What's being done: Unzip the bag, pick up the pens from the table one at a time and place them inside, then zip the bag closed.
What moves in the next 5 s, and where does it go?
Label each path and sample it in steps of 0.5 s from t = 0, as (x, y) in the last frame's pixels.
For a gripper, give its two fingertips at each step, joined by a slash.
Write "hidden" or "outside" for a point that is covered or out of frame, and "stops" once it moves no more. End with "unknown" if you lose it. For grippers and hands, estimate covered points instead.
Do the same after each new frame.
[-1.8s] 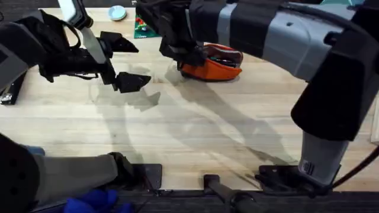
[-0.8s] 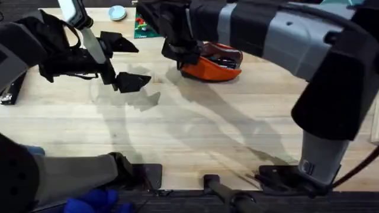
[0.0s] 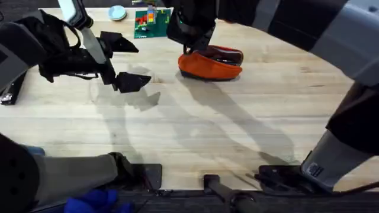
robot's left gripper: (139, 51)/(150, 75) (139, 52)/(150, 75) (138, 50)/(149, 74) (144, 44)/(154, 67) (163, 41)/(170, 65) (180, 44)/(186, 67) (188, 45)/(193, 67) (189, 50)/(194, 68) (192, 59)/(192, 59) stops
robot's right gripper: (189, 42)/(189, 42) (191, 44)/(191, 44) (191, 44)/(191, 44) (191, 44)/(191, 44) (191, 44)/(191, 44) (191, 44)/(191, 44) (191, 44)/(191, 44) (191, 44)/(191, 44) (191, 44)/(191, 44) (192, 45)/(192, 45) (207, 45)/(207, 45)

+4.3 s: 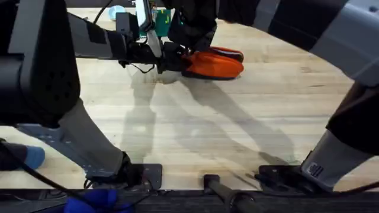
robot's left gripper: (192, 59)/(192, 59) (192, 59)/(192, 59) (192, 58)/(192, 59) (192, 58)/(192, 59) (192, 58)/(192, 59) (193, 59)/(193, 59) (193, 59)/(193, 59) (193, 59)/(193, 59) (193, 58)/(193, 59) (190, 48)/(195, 69) (188, 33)/(196, 49)
robot's right gripper: (191, 44)/(191, 44) (199, 46)/(199, 46) (217, 45)/(217, 45) (231, 45)/(231, 45) (244, 47)/(244, 47) (265, 43)/(265, 43) (280, 39)/(280, 39) (277, 39)/(286, 40) (266, 38)/(299, 42) stops

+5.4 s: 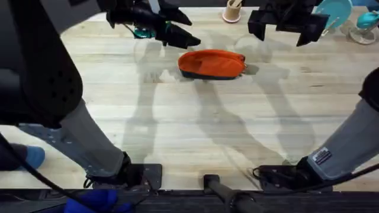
robot's left gripper: (192, 24)/(200, 38) (208, 28)/(213, 50) (210, 26)/(214, 49) (217, 30)/(219, 54) (215, 42)/(217, 63) (214, 45)/(217, 65) (215, 54)/(215, 54) stops
robot's right gripper: (266, 37)/(298, 42) (265, 36)/(298, 41) (265, 36)/(298, 41) (265, 36)/(298, 41) (265, 36)/(298, 41) (265, 36)/(298, 41) (265, 37)/(298, 41) (262, 44)/(294, 51) (268, 26)/(298, 44) (284, 24)/(309, 47) (263, 34)/(274, 56)

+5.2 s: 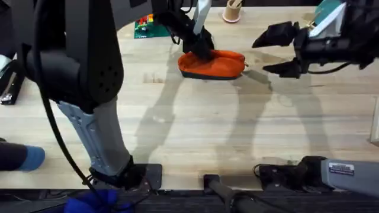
robot's right gripper: (255, 46)/(265, 66) (241, 51)/(251, 68) (234, 50)/(244, 66) (230, 47)/(240, 64) (232, 44)/(240, 61) (237, 41)/(242, 59) (243, 38)/(247, 55) (249, 43)/(254, 59) (256, 54)/(271, 67) (255, 62)/(271, 74) (249, 54)/(262, 68)

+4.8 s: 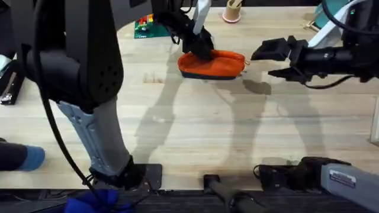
robot's right gripper: (254, 57)/(270, 71) (244, 50)/(254, 66) (239, 48)/(248, 64) (232, 45)/(241, 61) (228, 44)/(237, 58) (229, 47)/(239, 57) (229, 50)/(240, 53) (236, 39)/(249, 41) (245, 41)/(261, 47) (260, 31)/(286, 37) (249, 31)/(274, 35)

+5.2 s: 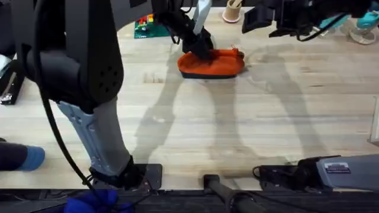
robot's right gripper: (245, 29)/(270, 33) (231, 37)/(254, 39) (225, 42)/(247, 43) (223, 46)/(244, 47) (222, 48)/(237, 49) (228, 48)/(230, 48) (230, 48)/(230, 48) (235, 49)/(235, 49) (242, 50)/(242, 50) (256, 50)/(256, 50) (269, 53)/(269, 53)

